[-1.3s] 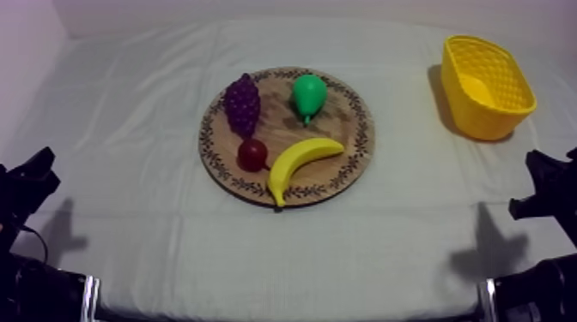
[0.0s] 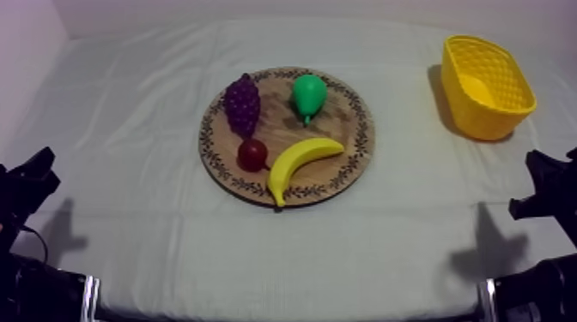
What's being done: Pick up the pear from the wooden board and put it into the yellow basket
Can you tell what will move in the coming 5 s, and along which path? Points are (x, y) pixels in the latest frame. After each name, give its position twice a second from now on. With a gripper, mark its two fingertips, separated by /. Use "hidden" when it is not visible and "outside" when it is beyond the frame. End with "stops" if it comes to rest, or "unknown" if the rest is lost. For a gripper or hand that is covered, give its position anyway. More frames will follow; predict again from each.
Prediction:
robot's right gripper: (529, 160)/(530, 160) (543, 148)/(544, 148) (567, 65)/(567, 65) outside outside (361, 14)/(378, 15) (324, 38)/(376, 44) (306, 66)/(357, 69) (293, 92)/(342, 91) (279, 104)/(328, 100) (292, 100)/(325, 98)

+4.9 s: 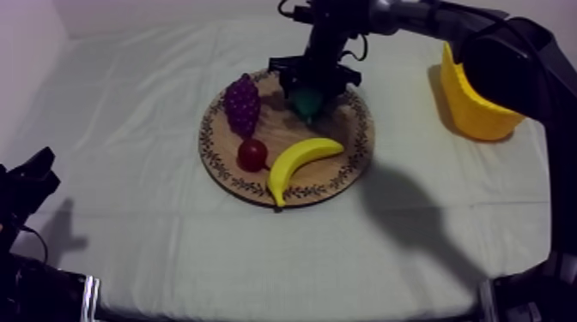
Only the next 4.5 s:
green pear: (307, 96) (345, 61) (418, 14) (497, 36) (490, 88) (485, 96) (484, 93) stops
robot's right gripper: (290, 100)/(326, 98) (305, 88)/(338, 85) (397, 8)/(431, 15) (488, 32)/(517, 43) (485, 62)/(517, 74) (491, 42)/(530, 58) (534, 38)/(558, 50) (567, 86)/(573, 88) (539, 154)/(540, 154) (527, 166)/(528, 166)

